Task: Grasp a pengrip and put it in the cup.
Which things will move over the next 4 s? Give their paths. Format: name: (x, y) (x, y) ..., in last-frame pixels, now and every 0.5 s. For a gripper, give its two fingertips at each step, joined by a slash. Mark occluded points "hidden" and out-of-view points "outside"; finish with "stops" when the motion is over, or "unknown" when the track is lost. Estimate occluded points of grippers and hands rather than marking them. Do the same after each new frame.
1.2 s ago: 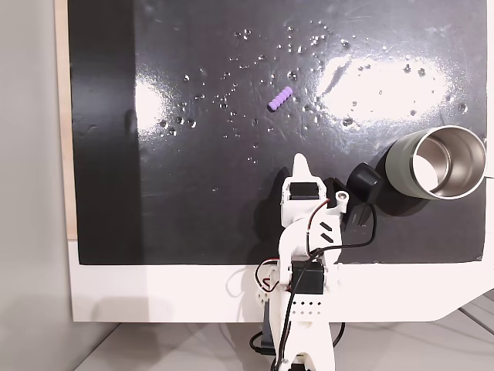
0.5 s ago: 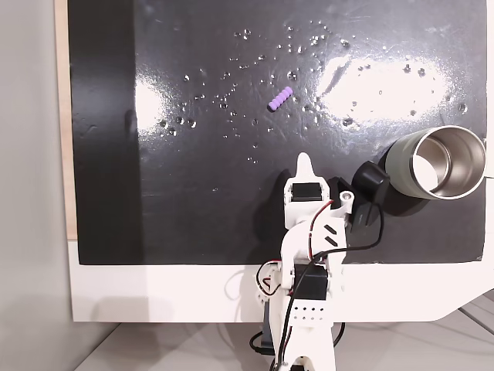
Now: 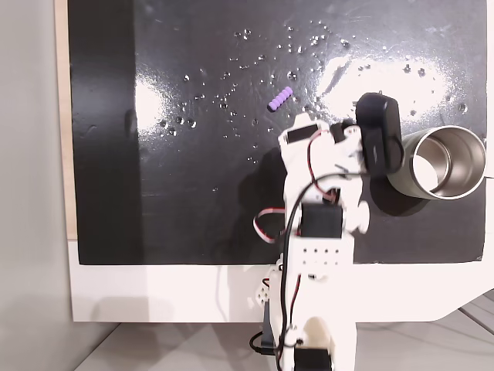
purple pen grip: (280, 98) hidden hidden hidden hidden hidden hidden hidden (425, 165)
gripper: (309, 123)/(308, 122) (301, 107)/(295, 88) (290, 107)/(282, 90) (284, 109)/(281, 102) (294, 106)/(293, 106) (380, 104)/(380, 104) (461, 156)/(461, 156) (464, 182)/(464, 182) (474, 179)/(479, 152)

